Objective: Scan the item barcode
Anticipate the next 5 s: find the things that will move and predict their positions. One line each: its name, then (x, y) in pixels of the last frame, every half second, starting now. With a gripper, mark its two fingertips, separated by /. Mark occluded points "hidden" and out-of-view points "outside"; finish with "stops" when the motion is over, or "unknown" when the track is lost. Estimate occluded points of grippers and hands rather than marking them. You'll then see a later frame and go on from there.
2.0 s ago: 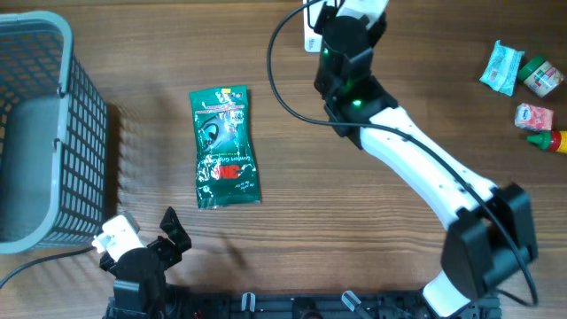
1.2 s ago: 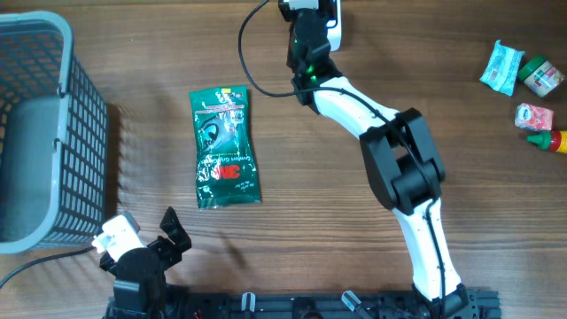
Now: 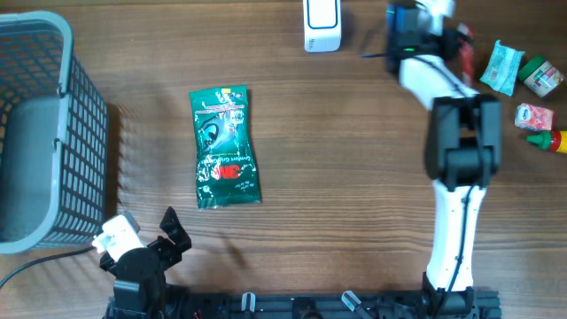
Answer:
green 3M gloves packet: (224, 146) (224, 146) (224, 146) (224, 146) (238, 146) (274, 146) (274, 146) (280, 153) (273, 154) (265, 159) (286, 156)
red stick sachet: (466, 55) (487, 107) hidden (487, 107) stops
robot's right gripper: (474, 42)/(474, 42) (482, 81)/(517, 87) (360, 29)/(402, 47) (202, 146)/(240, 132) (238, 150)/(238, 150) (269, 135)/(287, 131) (236, 148)/(273, 136) (243, 155)/(281, 145) (265, 149)/(266, 149) (257, 163)/(258, 163) (258, 153)/(259, 152)

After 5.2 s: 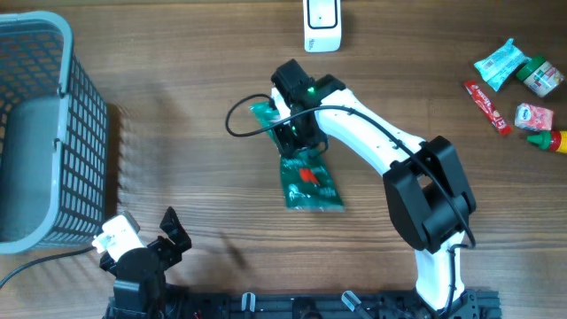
green 3M gloves packet: (298, 154) (311, 160) (315, 161) (306, 159) (288, 156) (269, 152) (250, 144) (238, 135) (237, 129) (240, 130) (262, 140)
robot's right gripper: (280, 151)/(293, 147) (273, 149)/(311, 140) (287, 165)/(326, 160) (308, 173)/(309, 172) (285, 178)/(286, 178) (270, 160)/(270, 160) (254, 158)/(254, 157) (239, 157)/(239, 156) (239, 156)/(238, 155) (239, 156)/(238, 155) (278, 147)/(279, 147)

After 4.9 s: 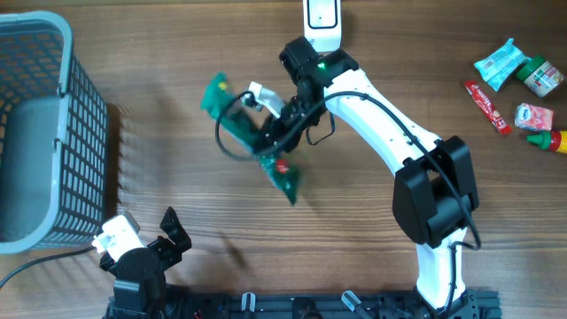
green 3M gloves packet: (252, 138) (302, 147) (332, 160) (302, 173) (319, 125) (322, 76) (335, 53) (351, 57) (382, 57) (460, 64) (505, 71)
red stick sachet: (487, 107) (487, 107) (487, 107) (487, 107) (487, 107) (487, 107) (487, 107) (487, 107) (487, 107) (499, 110) (507, 112)
robot's right gripper: (259, 150)/(260, 149) (317, 154)/(318, 153) (322, 162)/(323, 162) (302, 188)/(302, 188) (315, 137)/(316, 136) (316, 71)/(317, 70) (333, 57)/(334, 57) (334, 59)/(335, 58) (370, 60)/(371, 60) (483, 60)/(484, 60) (483, 21)/(526, 33)

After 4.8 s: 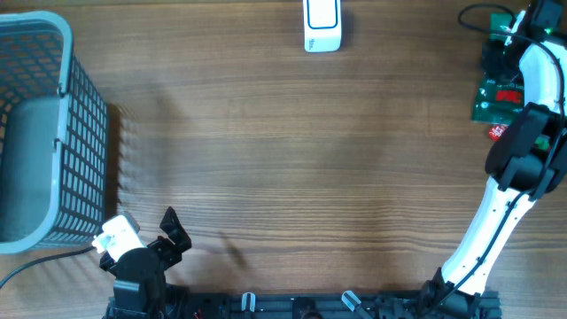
robot's left gripper: (127, 235)/(169, 212) (127, 235)/(169, 212) (127, 235)/(169, 212) (127, 235)/(169, 212) (127, 235)/(169, 212) (127, 235)/(169, 212) (127, 235)/(169, 212) (127, 235)/(169, 212) (127, 235)/(169, 212) (131, 234)/(173, 212) (132, 179)/(178, 168)
robot's right gripper: (478, 55)/(516, 65) outside (553, 7)/outside (508, 154)/outside (491, 150)/(565, 152) (455, 151)/(517, 148) (429, 155)/(484, 150) (411, 162)/(458, 159) stops

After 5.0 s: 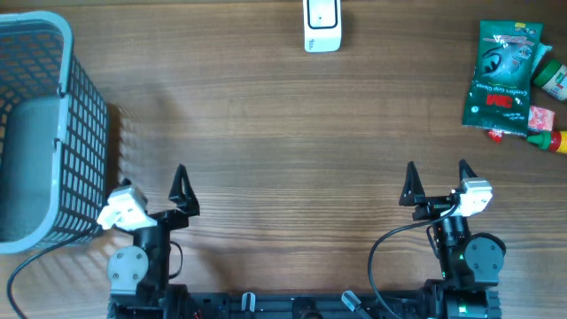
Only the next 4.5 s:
robot's left gripper: (132, 179)/(178, 168) (136, 173)/(183, 166) (140, 171)/(189, 168) (141, 170)/(190, 169) (141, 170)/(190, 169) (133, 172)/(182, 168) stops

